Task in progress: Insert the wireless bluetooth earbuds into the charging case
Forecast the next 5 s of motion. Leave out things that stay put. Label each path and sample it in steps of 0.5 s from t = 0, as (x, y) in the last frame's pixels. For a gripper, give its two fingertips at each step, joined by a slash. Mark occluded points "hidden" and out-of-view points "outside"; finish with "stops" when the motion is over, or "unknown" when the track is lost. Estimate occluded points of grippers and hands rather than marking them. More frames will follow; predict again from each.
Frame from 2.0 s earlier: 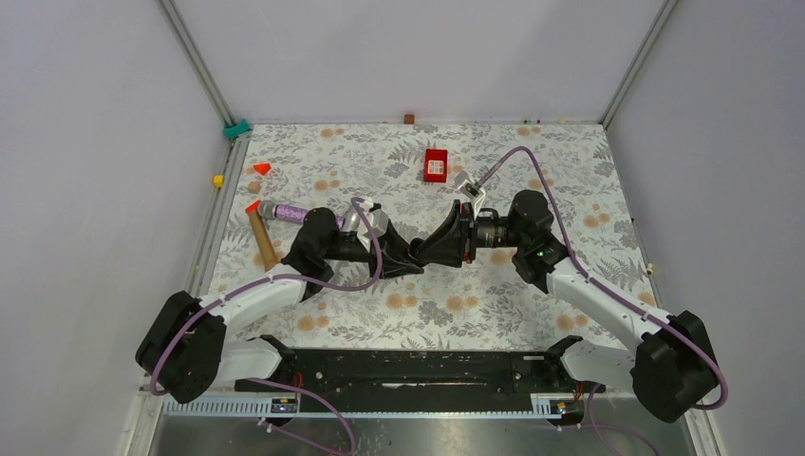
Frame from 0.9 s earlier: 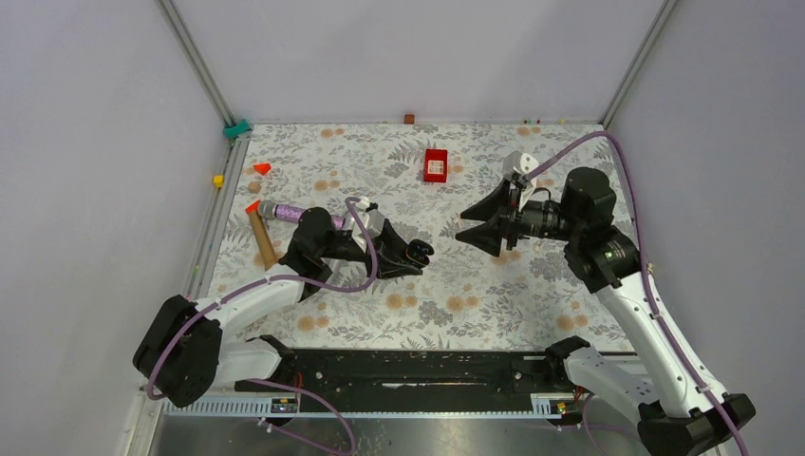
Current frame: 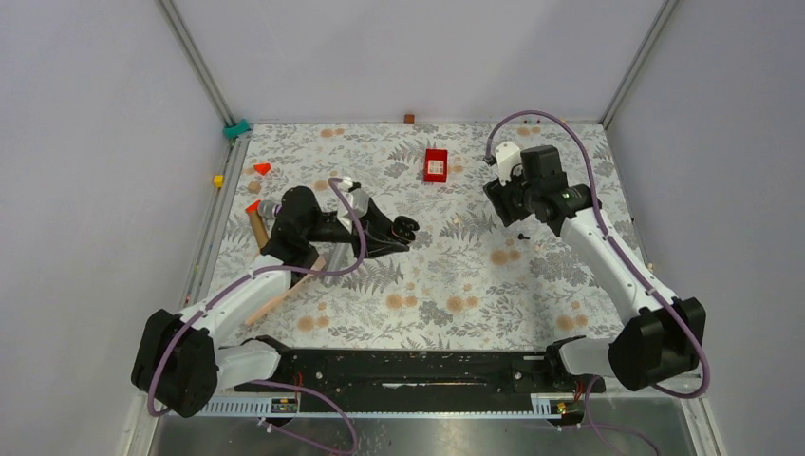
robot's right gripper: (498, 212)/(517, 198) (509, 229)/(525, 218) (510, 242)/(526, 235) (511, 244)/(527, 241) (510, 241)/(526, 239) (510, 238)/(527, 235) (508, 233)/(524, 231) (519, 239)/(530, 234) (520, 247)/(528, 235) (521, 240)/(523, 225) (519, 240)/(518, 226)

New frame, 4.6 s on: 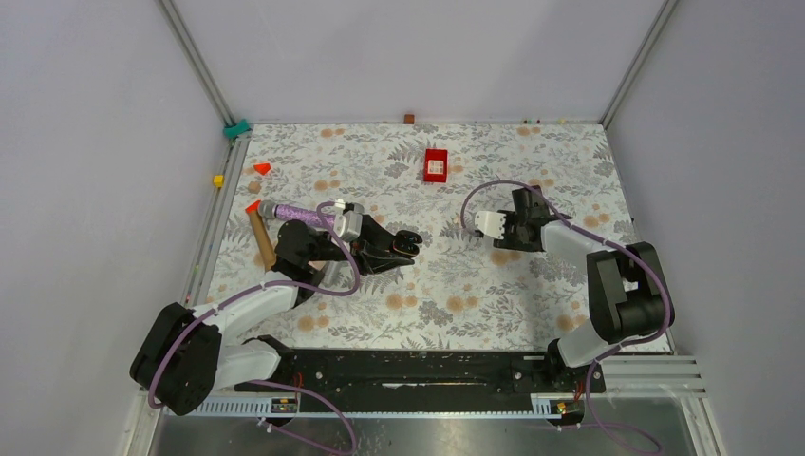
black charging case: (406, 242) (406, 242) (407, 242) (407, 242) (407, 242) (408, 242) (409, 245) (395, 237) (371, 221) (358, 215) (351, 213)
black earbud: hidden hidden hidden hidden hidden hidden (467, 266) (424, 285) (378, 293) hidden hidden
robot's left gripper: (416, 250)/(415, 259) (416, 250)/(415, 259) (416, 250)/(415, 260) (416, 250)/(415, 260) (416, 250)/(416, 260) (416, 250)/(416, 260) (416, 254)/(416, 264) (415, 256)/(414, 265) (388, 232)/(387, 242) (358, 216)/(359, 227) (355, 215)/(357, 226)
robot's right gripper: (521, 241)/(523, 225) (519, 242)/(518, 227) (519, 239)/(517, 227) (518, 236)/(517, 230) (512, 217)/(512, 211) (498, 222)/(499, 214) (480, 239)/(480, 229) (474, 244)/(475, 231) (441, 265)/(443, 244) (384, 288)/(388, 270) (365, 299)/(372, 280)

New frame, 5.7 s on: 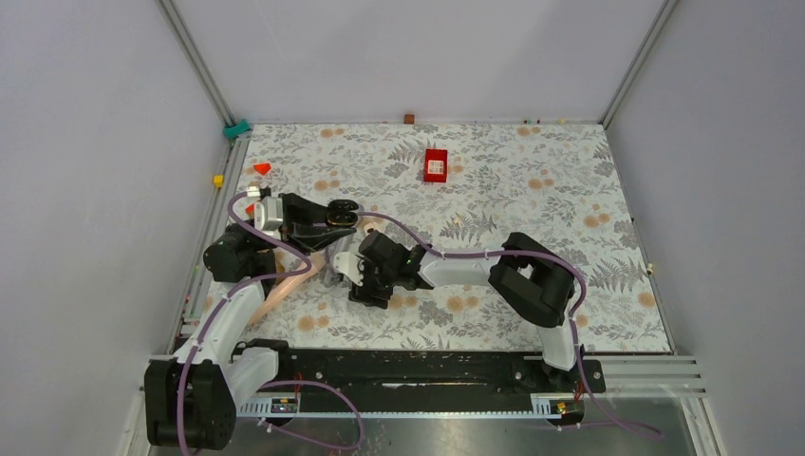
black charging case: (342, 212) (342, 212) (342, 212) (341, 212) (353, 212) (372, 218) (386, 227) stops
black earbud: hidden hidden hidden hidden hidden (431, 243) hidden hidden (472, 261) hidden hidden
robot's left gripper: (354, 215)/(355, 226) (354, 215)/(355, 226) (354, 215)/(355, 226) (353, 215)/(355, 226) (357, 215)/(358, 225) (387, 226)/(387, 236) (392, 236)/(392, 246) stops
robot's right gripper: (367, 304)/(368, 284) (363, 302)/(362, 287) (364, 298)/(363, 291) (380, 290)/(380, 284) (417, 250)/(419, 244) (447, 250)/(450, 245) (474, 260)/(479, 257) (464, 264)/(476, 260) (481, 255)/(490, 242) (481, 270)/(479, 253) (473, 264)/(469, 252)

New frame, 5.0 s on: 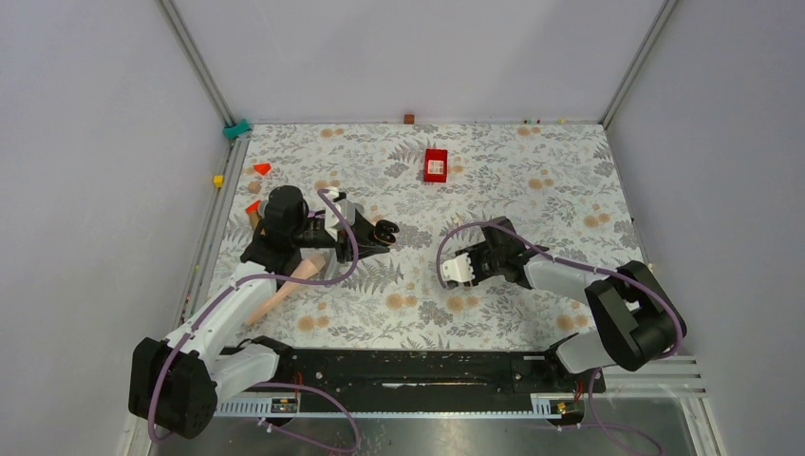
black charging case: (386, 232) (386, 232) (386, 232) (386, 232) (387, 233) (392, 238) (414, 264) (423, 291) (423, 302) (419, 300) (415, 293)
black earbud: hidden hidden hidden hidden hidden hidden (464, 286) (457, 304) (449, 314) hidden hidden
robot's left gripper: (390, 239)/(390, 248) (390, 239)/(390, 248) (390, 239)/(390, 248) (390, 239)/(390, 248) (390, 239)/(390, 248) (396, 245)/(395, 255) (417, 274)/(414, 282) (423, 301)/(418, 309) (425, 310)/(420, 317) (425, 311)/(420, 317) (418, 296)/(413, 303)
robot's right gripper: (473, 264)/(470, 252) (475, 266)/(470, 255) (473, 268)/(468, 257) (471, 265)/(468, 257) (472, 266)/(470, 261) (462, 260)/(460, 254) (468, 294)/(465, 287) (465, 314)/(459, 306) (453, 325)/(447, 318) (454, 322)/(448, 314) (455, 299)/(451, 291)

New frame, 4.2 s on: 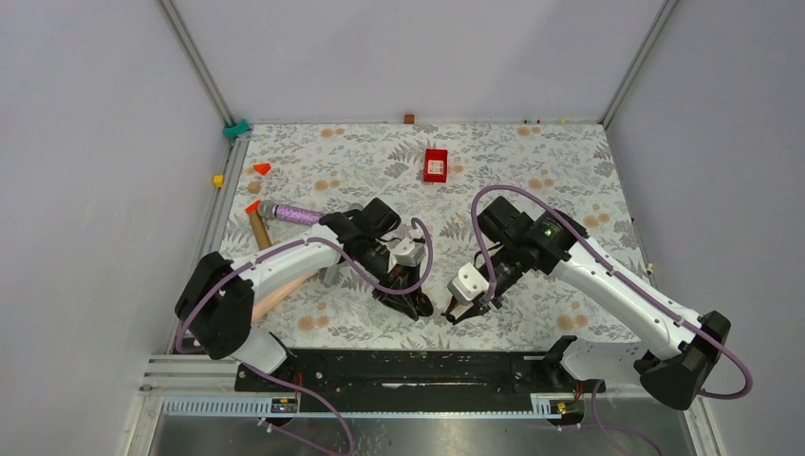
black charging case: (421, 304) (417, 297) (413, 290) (414, 291) (415, 295) (415, 295) (419, 287) (422, 284) (423, 285) stops
black earbud: (445, 315) hidden hidden (458, 293) (458, 293) (458, 293) hidden hidden (458, 293) stops
robot's left gripper: (425, 311)/(420, 318) (420, 300)/(415, 307) (418, 296)/(413, 303) (418, 297)/(413, 304) (420, 301)/(415, 308) (420, 301)/(415, 308) (423, 297)/(418, 304) (427, 291)/(423, 298) (423, 296)/(419, 303) stops
robot's right gripper: (452, 323)/(445, 316) (458, 313)/(452, 305) (446, 286)/(444, 278) (447, 270)/(448, 262) (450, 260)/(457, 222) (431, 280)/(438, 255) (424, 293)/(426, 267) (424, 287)/(430, 259) (436, 281)/(444, 250) (451, 277)/(458, 241) (429, 290)/(434, 257)

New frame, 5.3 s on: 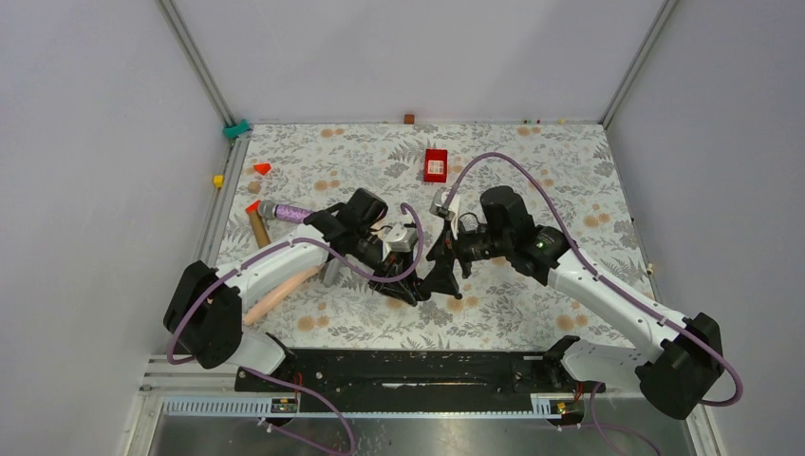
robot's right gripper: (419, 287)/(426, 259) (419, 291)/(426, 262) (429, 289)/(437, 255) (439, 287)/(445, 249) (467, 297)/(470, 262) (458, 286)/(466, 257) (460, 295)/(474, 270) (460, 304)/(472, 275) (463, 296)/(475, 265) (464, 283)/(477, 252) (458, 262)/(478, 241)

